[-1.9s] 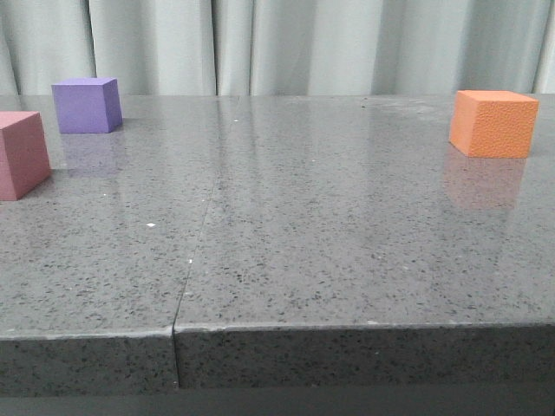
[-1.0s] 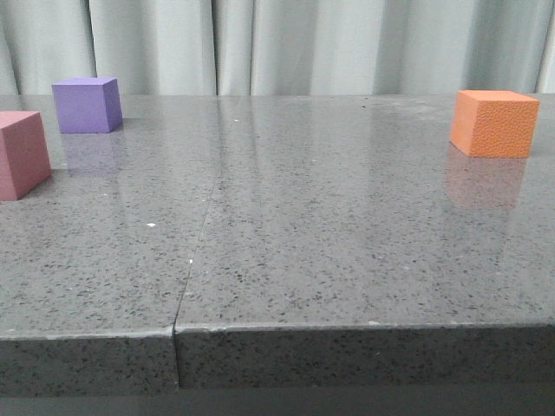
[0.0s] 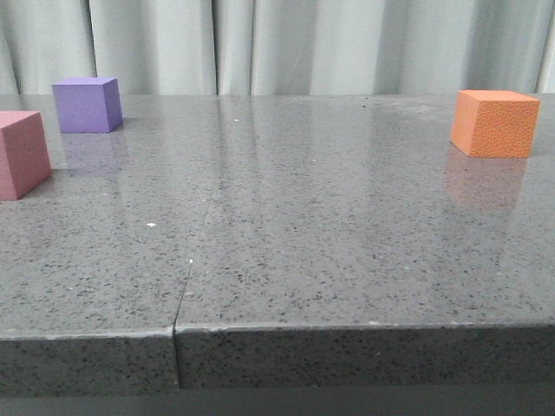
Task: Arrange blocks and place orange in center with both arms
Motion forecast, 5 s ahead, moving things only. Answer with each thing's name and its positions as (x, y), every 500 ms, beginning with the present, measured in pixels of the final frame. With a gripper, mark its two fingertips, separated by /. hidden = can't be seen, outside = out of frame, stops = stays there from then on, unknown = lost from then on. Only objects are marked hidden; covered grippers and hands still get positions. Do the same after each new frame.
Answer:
orange block: (494, 123) (494, 123) (494, 123) (481, 110) (468, 98) (355, 90) (313, 118) (304, 133) stops
right gripper: outside outside (476, 46)/(553, 50) (455, 71)/(532, 70) (433, 96)/(509, 90) (318, 94)/(390, 97) (275, 119)/(345, 133) (268, 87)/(346, 113) (287, 0)/(363, 24) outside outside

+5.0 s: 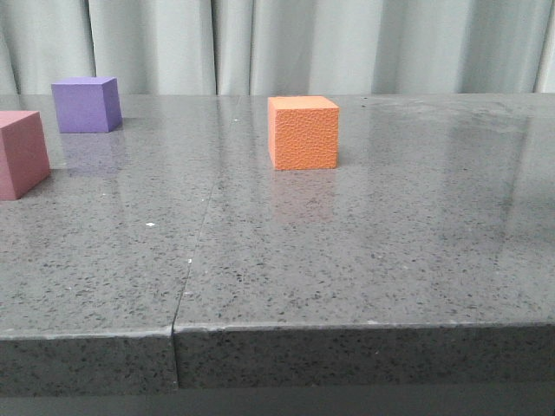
orange block: (304, 133) (304, 133) (304, 133) (304, 133) (304, 133) (304, 133) (304, 133) (304, 133) (291, 120) (150, 22) (64, 50)
left gripper: outside outside outside outside outside (306, 58)/(301, 47) (313, 98)/(307, 84) (319, 158)/(312, 139) (306, 136)/(296, 121) (177, 35)/(136, 20) (99, 63)/(24, 47)

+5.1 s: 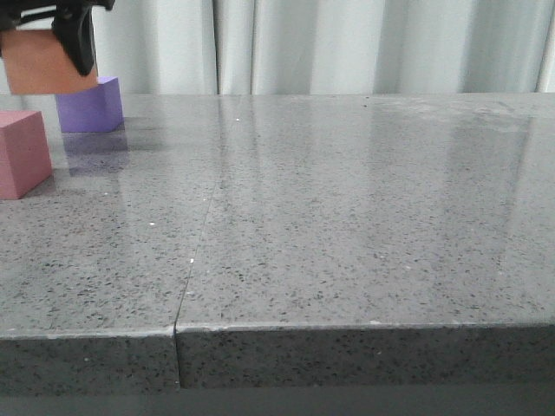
orange block: (49, 62) (39, 109) (43, 120) stops
left gripper: (86, 75)/(4, 59) (69, 120)/(0, 106) (85, 130)/(3, 119) (54, 60)/(1, 51) outside outside outside outside outside outside outside

